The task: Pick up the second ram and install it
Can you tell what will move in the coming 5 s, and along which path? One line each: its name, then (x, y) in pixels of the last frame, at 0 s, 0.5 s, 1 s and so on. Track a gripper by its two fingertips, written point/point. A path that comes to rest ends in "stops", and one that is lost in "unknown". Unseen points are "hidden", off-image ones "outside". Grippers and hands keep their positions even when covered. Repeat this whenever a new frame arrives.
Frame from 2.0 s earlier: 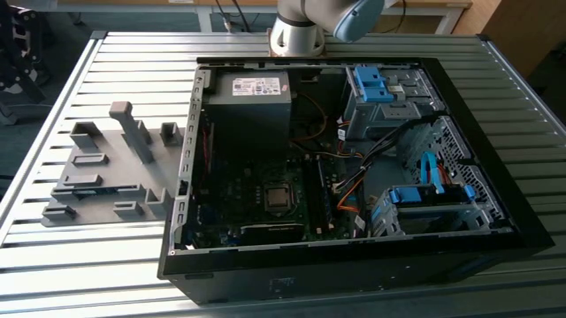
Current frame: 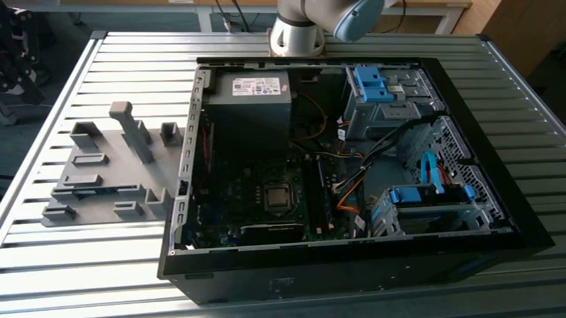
gripper: (38, 102)/(37, 103) (38, 103)/(38, 103) (38, 104)/(38, 104) (39, 105)/(39, 105) (40, 106)/(40, 106) (41, 105)/(39, 109) (43, 107)/(38, 115) (44, 109)/(40, 117) (45, 111)/(41, 118) stops

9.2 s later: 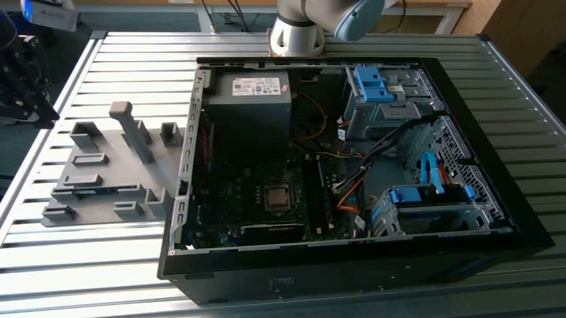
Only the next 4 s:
gripper: (53, 120)/(49, 128) (53, 121)/(49, 128) (53, 121)/(49, 129) (54, 122)/(50, 129) (54, 122)/(50, 130) (55, 123)/(51, 131) (56, 127)/(52, 135) (59, 132)/(55, 140) (62, 137)/(59, 144)

